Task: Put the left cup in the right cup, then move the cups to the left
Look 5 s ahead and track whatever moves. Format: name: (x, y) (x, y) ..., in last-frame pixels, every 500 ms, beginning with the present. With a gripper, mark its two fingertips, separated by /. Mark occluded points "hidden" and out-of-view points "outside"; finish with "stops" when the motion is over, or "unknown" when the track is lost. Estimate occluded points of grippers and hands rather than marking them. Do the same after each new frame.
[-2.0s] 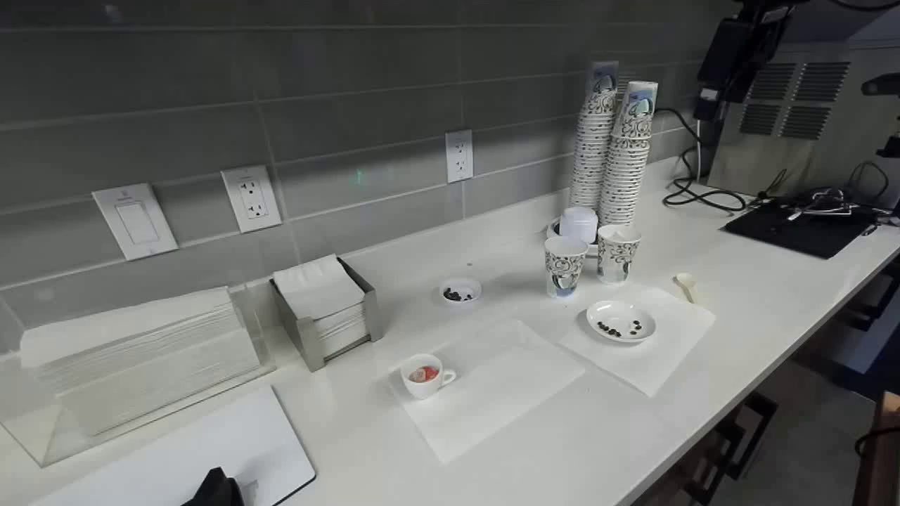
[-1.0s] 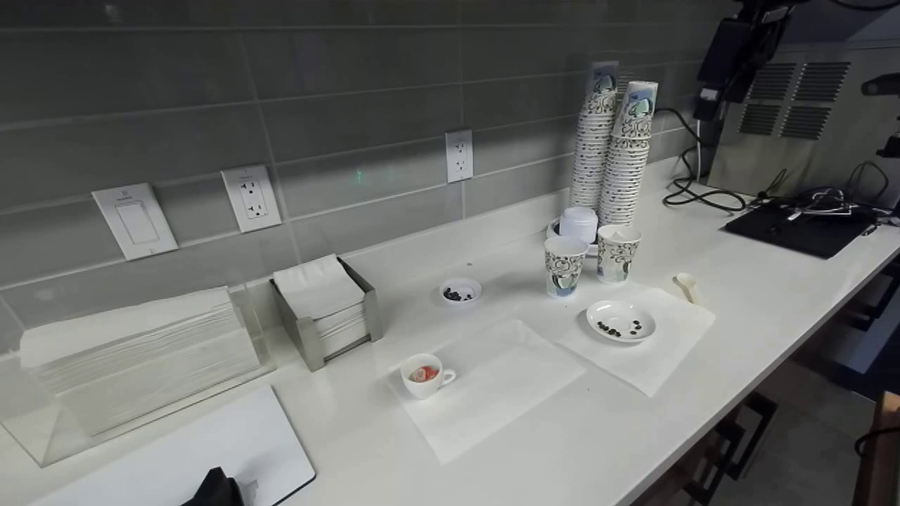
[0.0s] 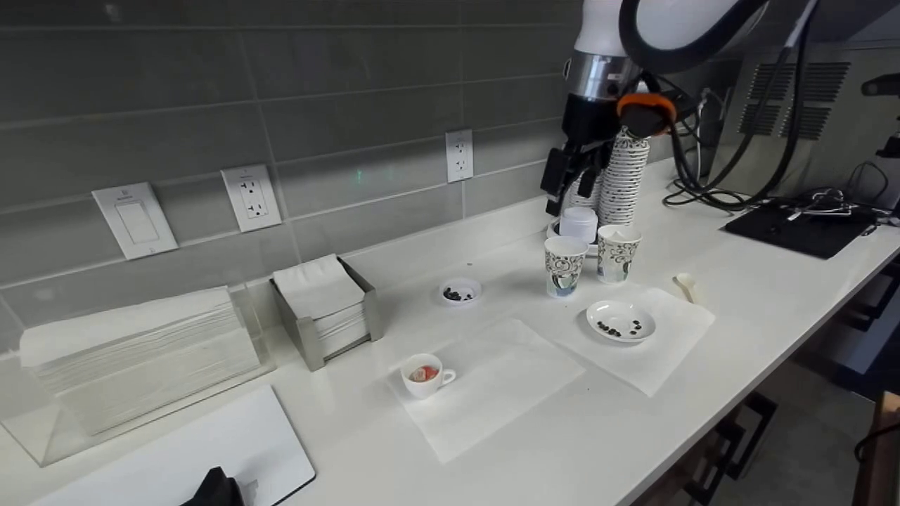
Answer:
patterned paper cup: (564, 266) (564, 266) (564, 266) (564, 266) (564, 266) (572, 247) (588, 217) (613, 199) (622, 198) (624, 201) (624, 210)
gripper: (584, 195)/(555, 212) (571, 222)/(539, 235) (563, 238)/(529, 248) (559, 249)/(531, 257) (549, 253)/(540, 255) (550, 239)/(548, 240) (573, 198)/(571, 198) (598, 175)/(596, 176) (606, 175)/(604, 175) (610, 177)/(608, 177) (608, 182)/(607, 182)

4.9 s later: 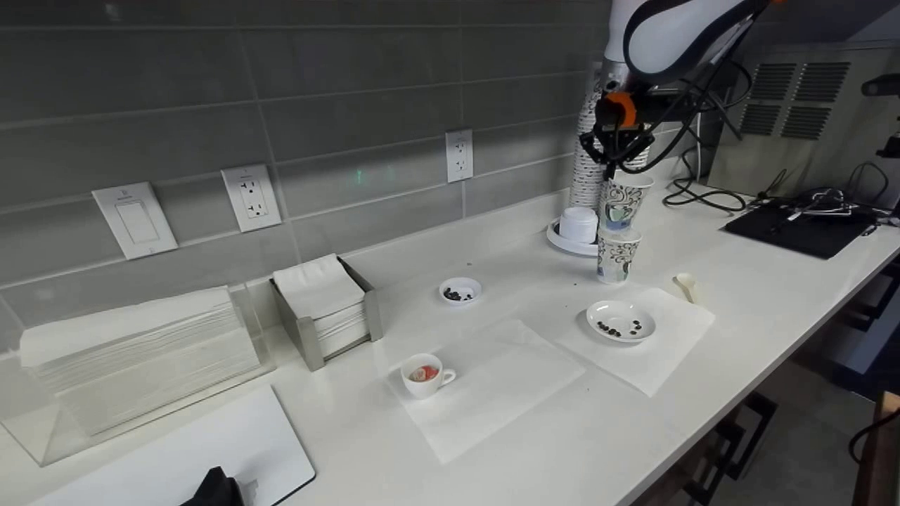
patterned paper cup: (624, 205) (623, 222) (620, 242) (618, 245) (615, 248) stops
gripper: (609, 178)/(607, 178) (608, 196)/(606, 197) (607, 216)/(605, 216) (597, 229)/(595, 229) (589, 231)/(588, 231) (596, 231)/(594, 231) (601, 233)/(600, 232) (602, 233)/(601, 233) (602, 233)/(601, 233) (601, 232)/(600, 232) (595, 230)/(594, 229)

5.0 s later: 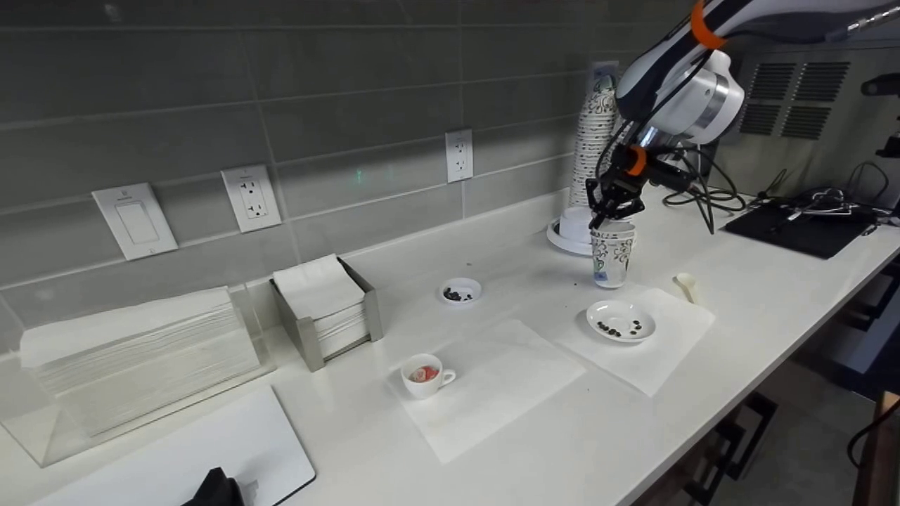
patterned paper cup: (612, 250) (613, 248) (627, 252) (628, 249) (630, 246) (626, 242) (620, 237) (613, 233) (592, 245) (565, 273) (554, 287)
patterned paper cup: (612, 259) (613, 256) (624, 257) (626, 254) (627, 251) (623, 247) (616, 243) (609, 238) (588, 251) (562, 279) (552, 294)
gripper: (595, 230)/(594, 229) (595, 232)/(590, 230) (618, 251)/(593, 242) (617, 248)/(605, 243) (613, 241)/(612, 241) (614, 242)/(613, 242) (592, 229)/(591, 229) (594, 230)/(593, 230) (578, 244)/(577, 244) (546, 281)/(545, 281) (550, 300)/(549, 301)

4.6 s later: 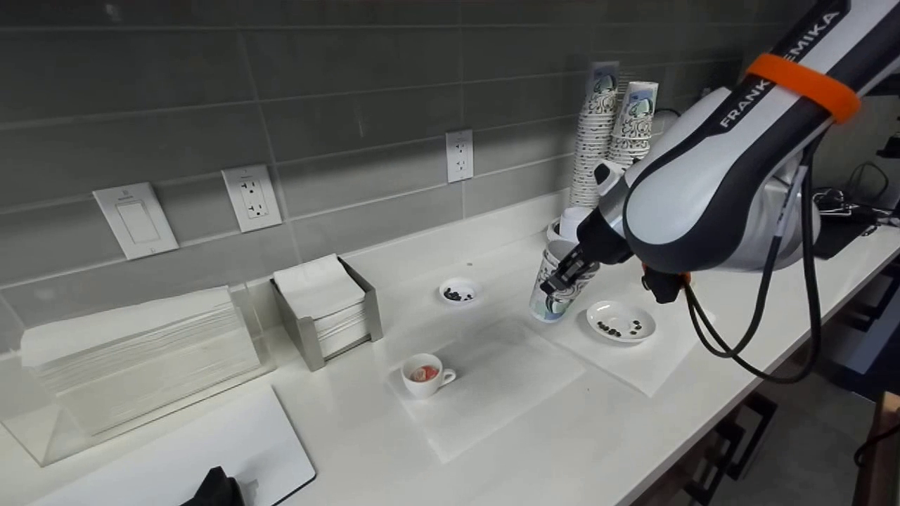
patterned paper cup: (560, 278) (553, 289) (546, 299) (542, 304) (537, 299) (525, 297) (512, 294) (486, 288) (464, 259) (456, 269) (452, 282)
patterned paper cup: (557, 285) (551, 296) (545, 306) (541, 311) (536, 305) (523, 303) (510, 301) (486, 295) (464, 266) (456, 276) (452, 289)
gripper: (545, 289)/(545, 290) (550, 303)/(550, 304) (539, 318)/(539, 319) (533, 322)/(532, 323) (530, 317)/(530, 318) (519, 312)/(518, 313) (506, 314)/(506, 315) (479, 308)/(479, 309) (455, 277)/(455, 278) (445, 286)/(444, 288) (440, 298)/(439, 299)

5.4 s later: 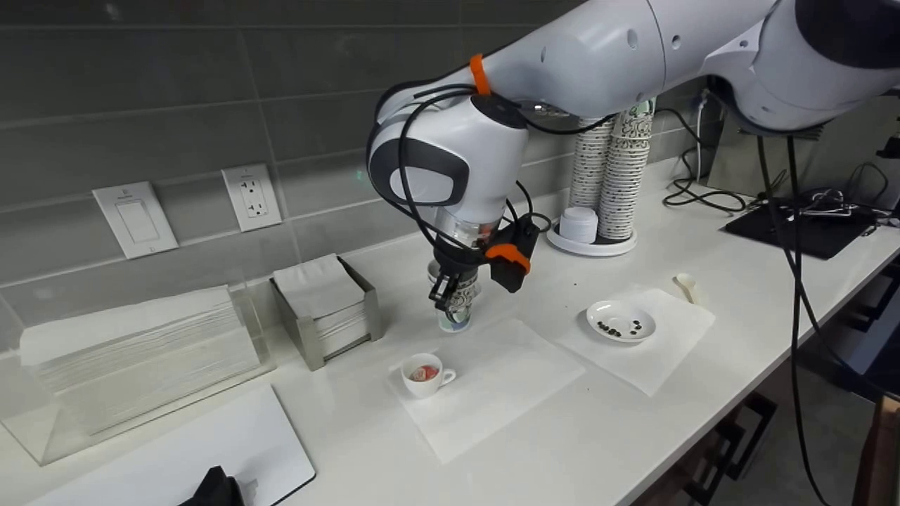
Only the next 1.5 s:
gripper: (445, 305)/(443, 308) (447, 289)/(434, 311) (456, 262)/(432, 292) (482, 253)/(458, 277)

